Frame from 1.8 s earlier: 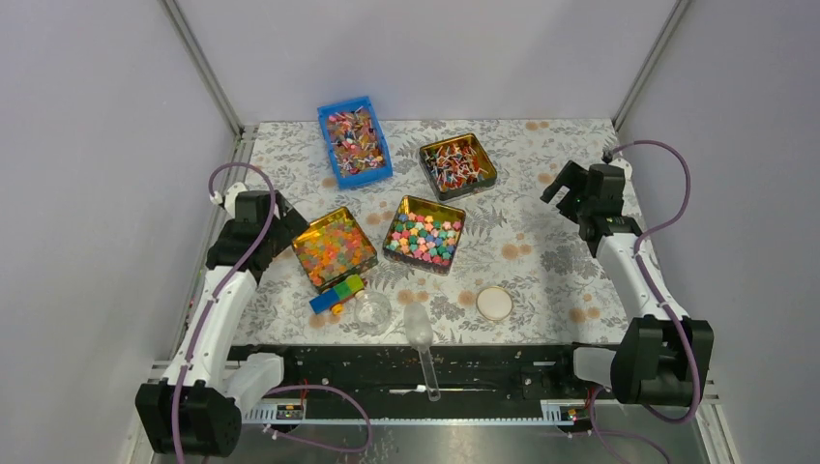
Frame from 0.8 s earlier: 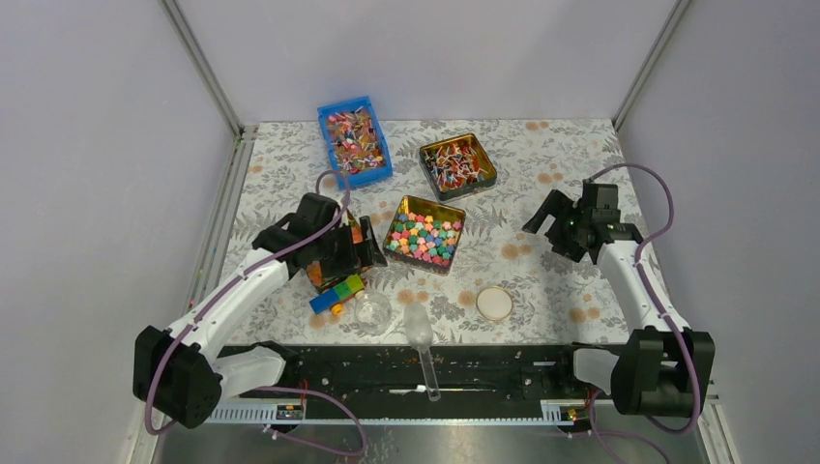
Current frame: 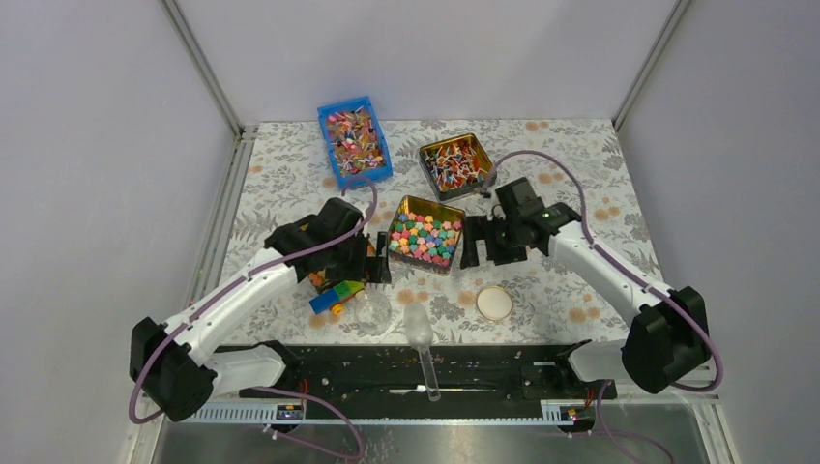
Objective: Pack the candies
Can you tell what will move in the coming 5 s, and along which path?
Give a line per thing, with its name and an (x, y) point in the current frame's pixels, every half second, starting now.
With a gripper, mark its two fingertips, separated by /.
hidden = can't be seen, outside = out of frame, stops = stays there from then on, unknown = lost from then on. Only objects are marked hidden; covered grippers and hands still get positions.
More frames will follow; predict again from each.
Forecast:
clear plastic scoop: (422, 342) (422, 342) (422, 342) (430, 330) (439, 318) (447, 297) (432, 263) (416, 232) (413, 233) (398, 242) (385, 247)
clear plastic jar: (373, 311) (373, 311) (370, 310) (364, 314) (357, 317) (351, 320) stops
robot's left gripper: (355, 276)/(389, 279) (306, 207)/(348, 203) (287, 191)/(333, 185) (294, 210)/(338, 205) (295, 202)/(339, 194) (303, 213)/(345, 207) (369, 223)/(390, 208) (395, 199)/(403, 186) (411, 204)/(413, 202) (396, 208)/(396, 208) (373, 219)/(374, 219)
robot's right gripper: (462, 266)/(494, 262) (435, 319)/(462, 299) (417, 359)/(443, 334) (417, 365)/(441, 345) (432, 365)/(439, 358) (451, 312)/(460, 307) (420, 247)/(428, 248) (407, 246)/(413, 248) (407, 251)/(413, 254) (412, 245)/(438, 247) (405, 277)/(433, 259)

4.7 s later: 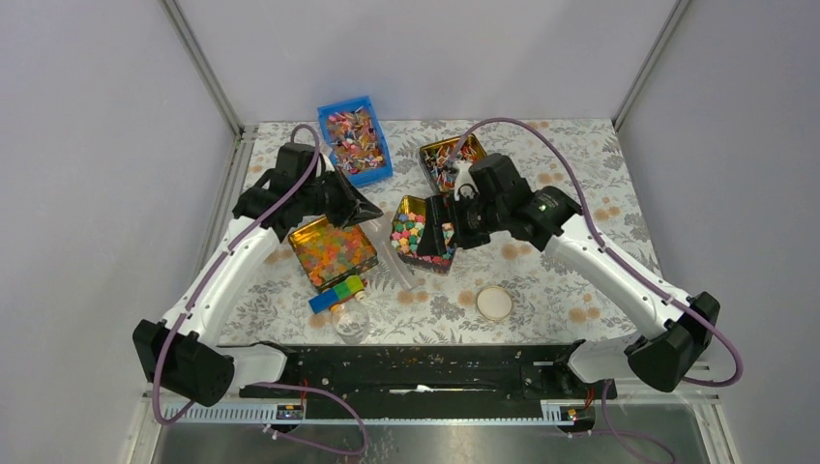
clear plastic scoop: (386, 249) (384, 246) (383, 242) (389, 210) (395, 206) (395, 214) (392, 222) (390, 229) (382, 235) (391, 249) (393, 251)
robot's left gripper: (380, 212)/(381, 212) (372, 218)/(373, 217) (368, 215)/(373, 207) (356, 214)/(379, 196) (367, 216)/(396, 238) (369, 218)/(383, 263) (388, 236)/(389, 257) (391, 242)/(391, 248) (386, 247)/(386, 248) (379, 251)/(379, 252) (377, 261)/(378, 262)
robot's right gripper: (417, 252)/(448, 245) (396, 281)/(418, 266) (396, 280)/(399, 278) (403, 259)/(409, 257) (410, 250)/(415, 250) (415, 269)/(419, 269) (415, 273)/(418, 273) (414, 275)/(418, 276) (412, 273)/(432, 269) (441, 258)/(464, 234) (430, 267)/(441, 231)

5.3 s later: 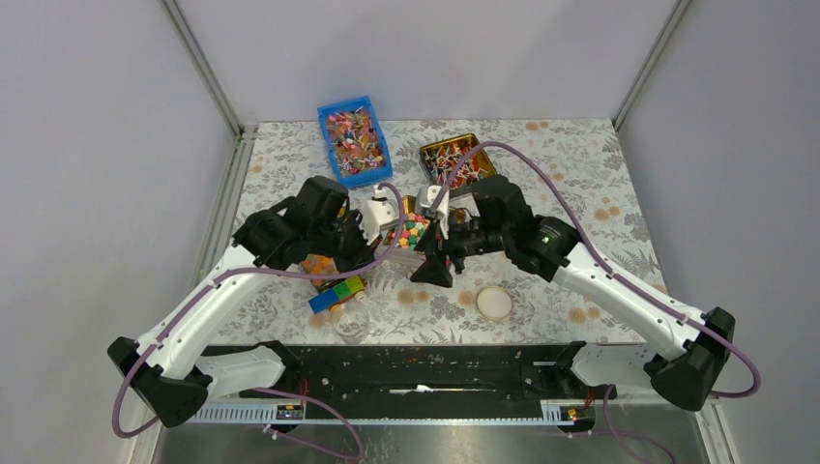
clear plastic scoop: (393, 253) (393, 252) (396, 250) (403, 248) (411, 244) (441, 234) (464, 237) (472, 237) (466, 251) (463, 267) (457, 274)
gold tin of multicoloured star candies: (424, 235) (424, 235) (424, 235) (424, 235) (424, 235) (424, 235) (424, 235) (424, 235) (429, 248) (429, 256) (429, 261)
robot's left gripper: (376, 263)/(376, 264) (373, 265)/(373, 266) (368, 268)/(368, 268) (350, 231)/(377, 262) (323, 223)/(364, 231) (347, 240)/(384, 242) (372, 234)/(398, 232) (390, 231)/(396, 230) (396, 249)/(396, 249) (389, 263)/(396, 264) (393, 267)/(393, 267)
robot's right gripper: (410, 277)/(414, 250) (407, 273)/(411, 253) (405, 268)/(408, 257) (411, 263)/(415, 253) (430, 258)/(438, 251) (457, 252)/(466, 247) (480, 256)/(490, 253) (487, 254)/(497, 250) (485, 263)/(494, 259) (481, 280)/(488, 274) (473, 285)/(481, 279)

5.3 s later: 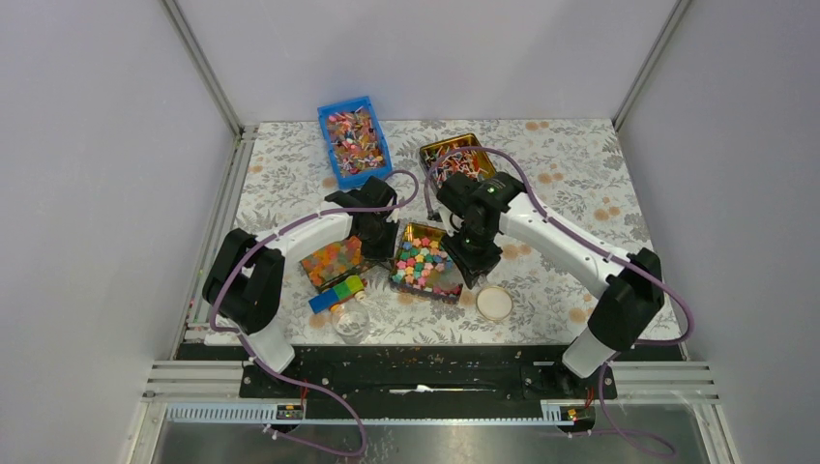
clear plastic scoop: (451, 272) (443, 265) (437, 263) (438, 261) (441, 261) (444, 261) stops
clear plastic jar: (351, 320) (351, 320) (351, 320) (351, 320) (351, 320) (351, 320) (351, 320) (355, 316) (368, 305) (378, 294) (379, 290)
robot's left gripper: (393, 268)/(393, 268) (396, 270)/(396, 270) (400, 272)/(400, 272) (400, 272)/(402, 272) (396, 262)/(411, 262) (371, 248)/(389, 245) (319, 285)/(340, 281) (326, 321)/(339, 317) (343, 314)/(345, 314) (360, 289)/(361, 289) (360, 278)/(374, 277)

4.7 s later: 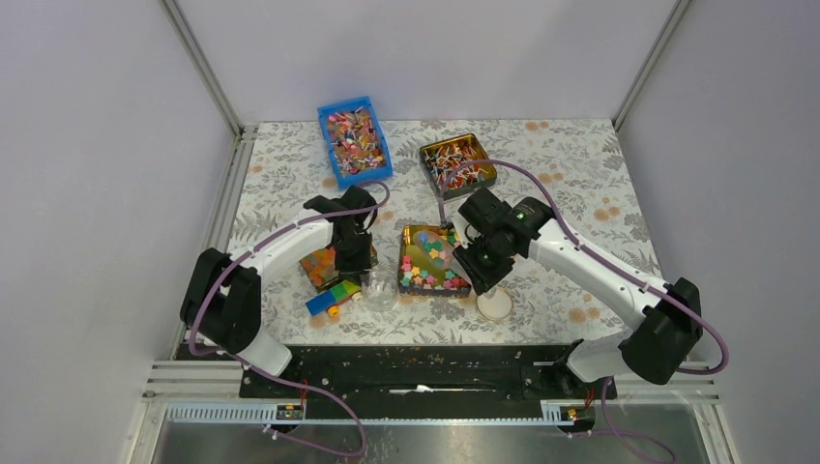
clear plastic scoop: (450, 258) (450, 258) (435, 260) (419, 280) (408, 292) (407, 296) (404, 295) stops
robot's left gripper: (361, 283)/(367, 283) (362, 265)/(378, 265) (339, 259)/(365, 256) (325, 257)/(359, 251) (325, 258)/(358, 250) (324, 258)/(358, 250) (324, 260)/(358, 252) stops
robot's right gripper: (478, 292)/(485, 285) (478, 289)/(485, 282) (471, 291)/(478, 284) (460, 311)/(466, 302) (454, 319)/(460, 311) (449, 319)/(455, 312) (444, 317)/(451, 310) (440, 319)/(447, 312) stops

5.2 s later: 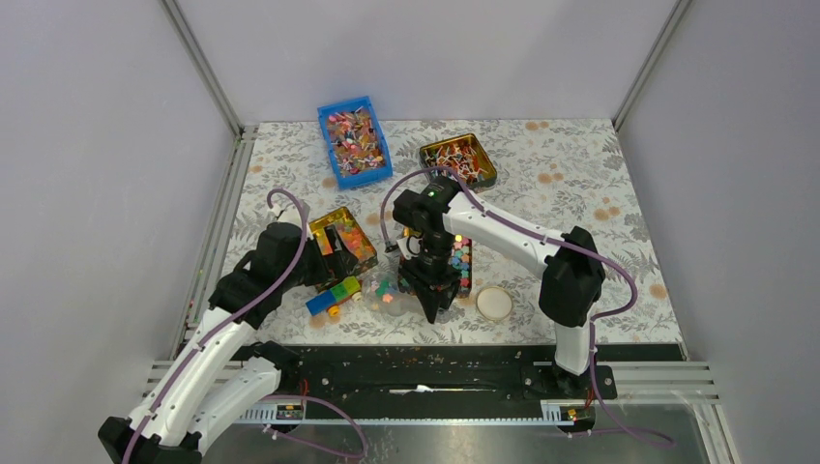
clear plastic scoop: (398, 296) (398, 295) (400, 293) (441, 264) (468, 264) (474, 270) (476, 275) (474, 283) stops
gold tin of multicoloured star candies: (434, 260) (434, 260) (434, 260) (434, 260) (434, 260) (436, 262) (439, 270) (438, 276) stops
robot's left gripper: (321, 267)/(356, 259) (321, 267)/(355, 259) (325, 266)/(360, 259) (356, 257)/(386, 252) (390, 249)/(410, 247) (402, 261)/(405, 261) (404, 277)/(404, 276) (393, 275)/(410, 271) (400, 265)/(401, 265) (402, 271)/(402, 271) (390, 242)/(411, 247)
robot's right gripper: (432, 322)/(441, 317) (433, 322)/(442, 318) (430, 319)/(439, 315) (454, 291)/(463, 288) (481, 288)/(491, 286) (489, 294)/(499, 292) (491, 300)/(501, 298) (490, 308)/(501, 305) stops

